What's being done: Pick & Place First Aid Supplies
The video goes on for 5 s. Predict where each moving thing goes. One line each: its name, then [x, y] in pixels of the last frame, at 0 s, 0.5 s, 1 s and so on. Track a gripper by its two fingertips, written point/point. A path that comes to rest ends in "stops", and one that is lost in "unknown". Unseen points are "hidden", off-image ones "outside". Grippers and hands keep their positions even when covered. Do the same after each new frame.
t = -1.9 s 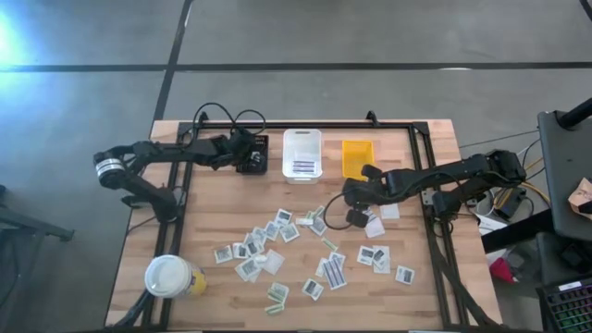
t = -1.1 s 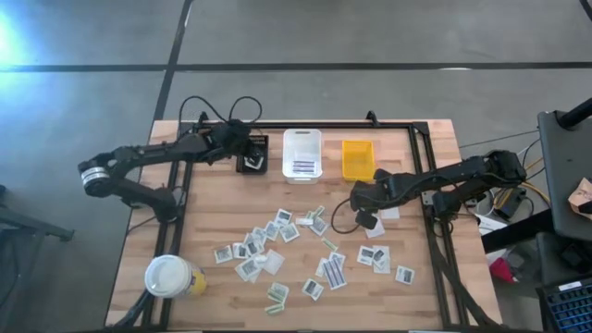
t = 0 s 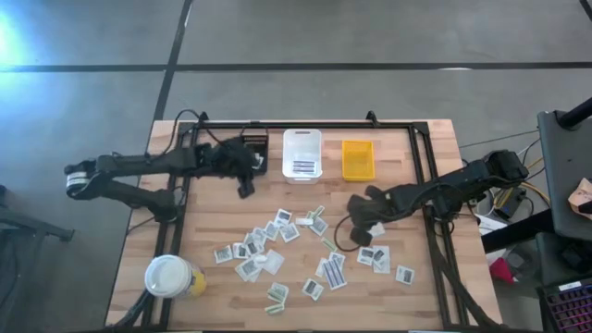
small green bandage: [316, 213] [316, 213] [316, 213] [316, 213] [316, 213] [314, 214] [317, 209] [335, 189] [350, 171] [359, 161] hidden
robot's left gripper: [258, 166]/[260, 173] [254, 186]/[255, 193] [254, 194]/[256, 201] [254, 194]/[256, 201] [254, 194]/[256, 201] [254, 194]/[256, 201] [254, 192]/[256, 199] [254, 191]/[256, 198] [254, 191]/[256, 198] [254, 186]/[256, 193] [253, 180]/[256, 187]
robot's right gripper: [353, 221]/[354, 218] [335, 213]/[334, 207] [329, 212]/[326, 206] [325, 214]/[323, 210] [323, 211]/[321, 207] [323, 209]/[323, 209] [332, 205]/[332, 205] [340, 189]/[340, 189] [356, 160]/[356, 159] [359, 157]/[359, 157] [355, 153]/[355, 153]

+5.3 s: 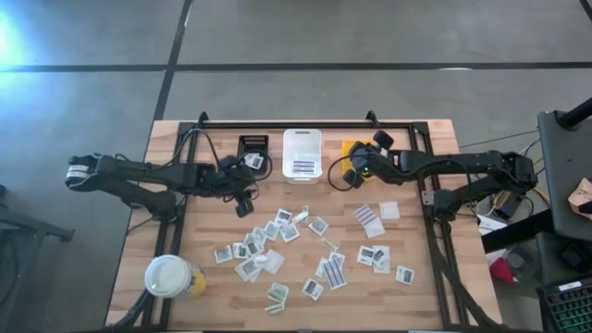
robot's left gripper: [252, 182]/[256, 190] [260, 206]/[262, 215] [265, 224]/[265, 232] [265, 233]/[264, 242] [266, 228]/[265, 237] [264, 225]/[263, 234] [264, 225]/[262, 234] [263, 226]/[262, 234] [262, 228]/[262, 229] [264, 230]/[264, 230] [264, 224]/[264, 224]
robot's right gripper: [353, 154]/[356, 150] [353, 177]/[355, 172] [351, 192]/[352, 189] [351, 197]/[353, 195] stops

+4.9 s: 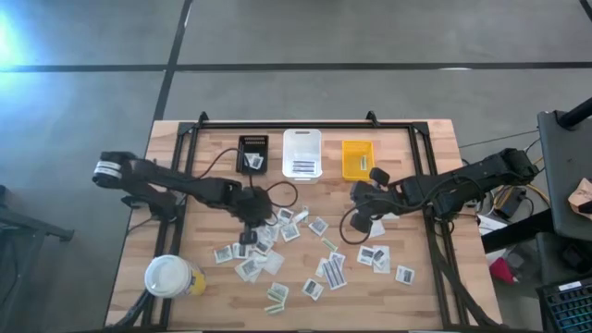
square white wipe packet: [271, 230] [271, 230] [271, 230] [271, 230] [271, 230] [271, 228] [270, 223] [269, 218] [263, 194] [254, 159] [253, 153]
robot's left gripper: [264, 224]/[264, 224] [273, 227]/[273, 229] [271, 227]/[269, 233] [270, 231]/[269, 236] [270, 229]/[269, 234] [267, 232]/[266, 235] [264, 233]/[264, 233] [262, 219]/[262, 219] [252, 184]/[252, 184] [245, 145]/[245, 145] [246, 140]/[246, 140]
robot's right gripper: [353, 199]/[353, 197] [353, 199]/[354, 197] [353, 199]/[354, 197] [354, 200]/[355, 198] [354, 200]/[355, 198] [354, 200]/[355, 198] [354, 200]/[355, 198] [355, 206]/[356, 204] [356, 206]/[357, 204] [358, 202]/[359, 200] [359, 188]/[360, 186]

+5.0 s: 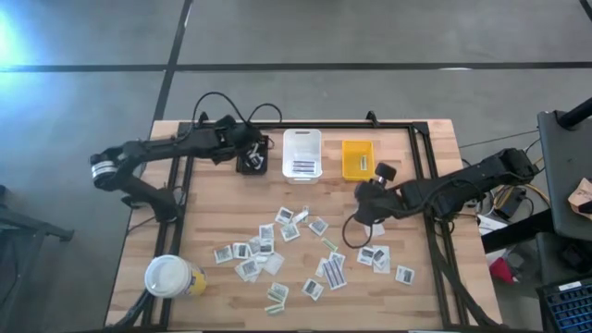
robot's left gripper: [246, 140]/[246, 140] [250, 150]/[250, 150] [250, 151]/[251, 152] [245, 141]/[249, 146] [251, 147]/[254, 151] [262, 185]/[263, 190] [256, 209]/[257, 214] [249, 224]/[250, 228] [246, 233]/[247, 238] stops
robot's right gripper: [359, 188]/[360, 186] [360, 182]/[361, 180] [359, 189]/[360, 187] [359, 193]/[360, 191] [364, 199]/[365, 197] [358, 219]/[358, 217] [351, 242]/[352, 240] [344, 265]/[344, 263] [334, 266]/[334, 263] stops

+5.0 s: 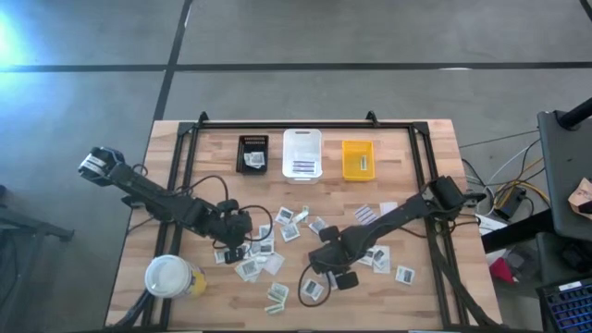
large blue-striped bandage: [334, 274] [331, 270] [330, 267] [326, 258] [323, 226] [319, 179] [316, 139] [317, 129] [316, 136] [309, 149] [302, 157]
robot's left gripper: [247, 233]/[248, 238] [247, 233]/[248, 238] [247, 233]/[247, 238] [247, 233]/[247, 238] [247, 233]/[248, 238] [249, 228]/[250, 233] [250, 225]/[251, 230] [252, 215]/[253, 220] [257, 213]/[258, 218] stops
robot's right gripper: [333, 267]/[331, 260] [331, 261]/[330, 256] [330, 257]/[330, 255] [328, 253]/[328, 252] [325, 238]/[325, 238] [324, 183]/[324, 183] [324, 137]/[324, 137] [325, 123]/[325, 123] [319, 140]/[319, 140] [317, 148]/[317, 148] [309, 156]/[310, 156]

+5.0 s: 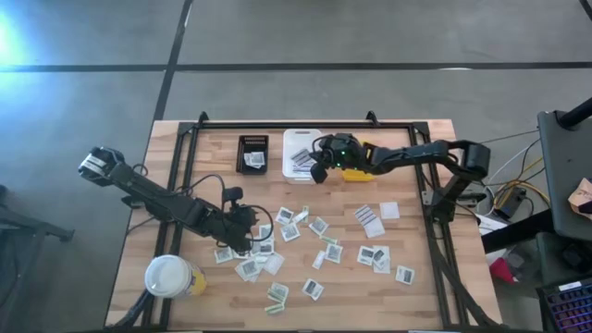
robot's left gripper: [257, 213]/[258, 218] [257, 212]/[258, 217] [257, 210]/[258, 216] [257, 209]/[258, 214] [262, 221]/[263, 230] [264, 246]/[265, 255] [265, 272]/[265, 281] [268, 284]/[268, 293] stops
robot's right gripper: [309, 156]/[310, 156] [309, 155]/[309, 155] [308, 154]/[311, 150] [317, 156]/[320, 151] [315, 188]/[316, 184] [324, 212]/[325, 210] [327, 220]/[328, 219] stops

